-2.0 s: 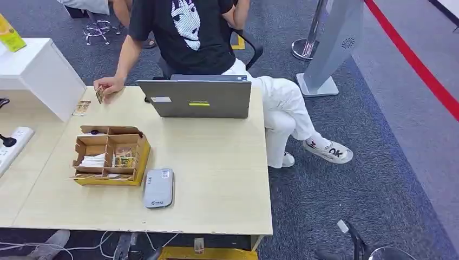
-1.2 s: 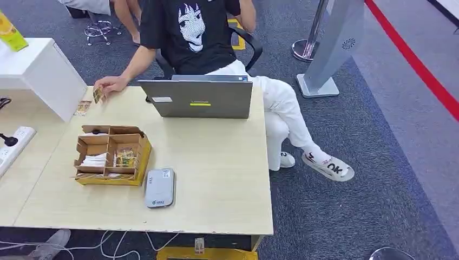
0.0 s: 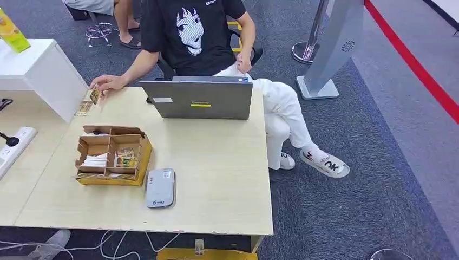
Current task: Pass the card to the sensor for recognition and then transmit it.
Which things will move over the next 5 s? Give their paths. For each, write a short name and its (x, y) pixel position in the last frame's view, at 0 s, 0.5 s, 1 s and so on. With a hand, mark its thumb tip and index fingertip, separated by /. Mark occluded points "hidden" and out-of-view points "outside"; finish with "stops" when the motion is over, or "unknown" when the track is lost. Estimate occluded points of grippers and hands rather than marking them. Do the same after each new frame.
yellow-green printed card: (95, 95) (103, 91) (94, 114) (88, 112) (81, 110) (74, 108) (65, 106) (122, 140) (154, 172) (156, 175) (151, 209)
left robot hand: outside (22, 201)/(0, 183) (87, 133)/(62, 88) (83, 126)/(64, 81) (79, 119)/(66, 74) (74, 112)/(67, 76) (66, 103)/(65, 92) (129, 138)/(124, 131) (161, 171)/(158, 164) (164, 173)/(161, 166) (150, 213)/(148, 205)
human hand on the left: (100, 89)/(91, 87) (99, 87)/(91, 89) (93, 109)/(84, 111) (86, 108)/(81, 112) (78, 106)/(79, 112) (71, 100)/(74, 109) (66, 89)/(66, 100) (181, 77)/(189, 75) (209, 79)/(217, 75) stops
human hand on the right: (238, 65)/(242, 71) (254, 68)/(258, 73) (269, 68)/(275, 70) (267, 68)/(273, 70) (266, 68)/(272, 70) (265, 68)/(271, 70) (265, 68)/(271, 70) (261, 63)/(266, 67) (260, 65)/(264, 69) stops

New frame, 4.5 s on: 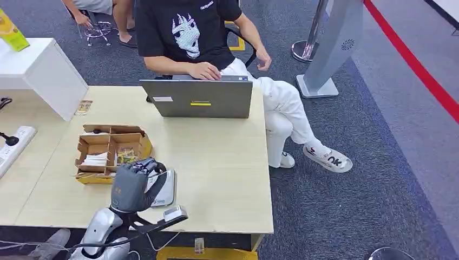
yellow-green printed card: (156, 175) (151, 209) (141, 210) (137, 204) (130, 191) (114, 183) (121, 184) (119, 181) (98, 148) (65, 93) (55, 93)
left robot hand: (164, 173)/(161, 166) (150, 213)/(148, 205) (138, 214)/(136, 206) (137, 207)/(135, 199) (129, 197)/(127, 189) (113, 187)/(111, 180) (120, 187)/(116, 181) (118, 185)/(115, 178) (98, 152)/(94, 145) (65, 98)/(60, 91) (60, 97)/(53, 89)
human hand on the left: (212, 79)/(220, 76) (212, 79)/(220, 76) (212, 79)/(220, 76) (210, 79)/(218, 77) (210, 79)/(218, 77) (211, 79)/(220, 75) (209, 78)/(219, 72) (145, 106)/(141, 110) (95, 109)/(87, 121) (60, 93)/(59, 111) (60, 87)/(52, 96)

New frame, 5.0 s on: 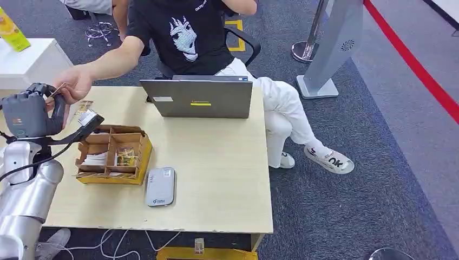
yellow-green printed card: (55, 93) (55, 93) (54, 94) (88, 74) (131, 113) stops
left robot hand: (60, 97)/(53, 89) (60, 98)/(54, 90) (60, 98)/(53, 90) (75, 107)/(43, 67) (77, 108)/(44, 68) (79, 109)/(44, 69) (102, 150)/(72, 115) (114, 179)/(92, 145) (110, 189)/(99, 153) (106, 196)/(104, 159) (110, 184)/(108, 147)
human hand on the left: (60, 87)/(52, 96) (60, 88)/(53, 97) (60, 89)/(52, 97) (77, 73)/(69, 80) (126, 116)/(122, 121) (124, 116)/(121, 122) (177, 93)/(182, 93) (210, 78)/(219, 76) stops
human hand on the right: outside outside outside outside (236, 39)/(240, 43) (245, 49)/(247, 55) (243, 49)/(245, 55) stops

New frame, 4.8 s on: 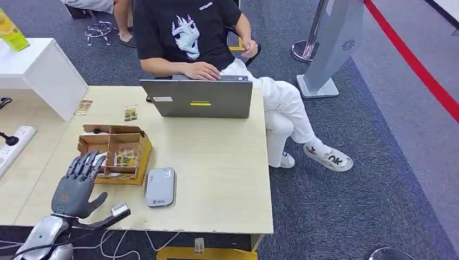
left robot hand: (105, 194)/(105, 157) (116, 168)/(114, 132) (120, 164)/(118, 129) (119, 166)/(116, 130) (119, 168)/(115, 132) (121, 177)/(120, 140) (123, 185)/(124, 149) (124, 186)/(124, 150) (125, 185)/(128, 147) stops
human hand on the left: (211, 79)/(220, 78) (208, 79)/(217, 75) (210, 80)/(219, 78) (168, 83)/(163, 82) (127, 86)/(107, 87) (116, 104)/(96, 108) (113, 122)/(96, 129) (114, 125)/(98, 133) stops
human hand on the right: (242, 50)/(244, 56) (242, 50)/(244, 56) (242, 50)/(243, 56) (242, 50)/(243, 57) (242, 51)/(244, 57) (242, 53)/(243, 59) (242, 55)/(243, 60) (239, 53)/(240, 59) (210, 38)/(212, 44) (159, 1)/(157, 4) (159, 1)/(157, 4)

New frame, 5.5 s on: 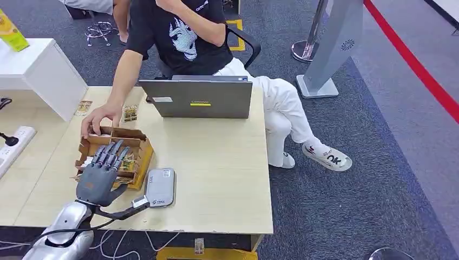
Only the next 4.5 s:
yellow-green printed card: hidden (120, 174) (123, 173) (124, 172) (102, 145) (80, 118) (67, 101) (71, 94) (78, 95) (79, 109)
left robot hand: (126, 185)/(128, 148) (123, 177)/(123, 159) (123, 176)/(123, 167) (123, 175)/(123, 167) (101, 148)/(98, 141) (79, 121)/(74, 114) (65, 104)/(59, 97) (71, 107)/(48, 85) (76, 119)/(26, 84) (70, 127)/(14, 108)
human hand on the left: (115, 127)/(99, 134) (115, 126)/(100, 134) (115, 126)/(100, 134) (115, 126)/(100, 134) (115, 117)/(91, 116) (115, 107)/(83, 98) (111, 104)/(75, 92) (106, 99)/(77, 91) (104, 92)/(83, 91) (100, 100)/(83, 106)
human hand on the right: (158, 1)/(156, 4) (158, 1)/(156, 4) (159, 1)/(157, 4) (159, 1)/(147, 6) (191, 24)/(185, 31) (224, 48)/(224, 55) (243, 62)/(247, 70) (231, 65)/(236, 73) (211, 69)/(219, 77) (210, 69)/(219, 77)

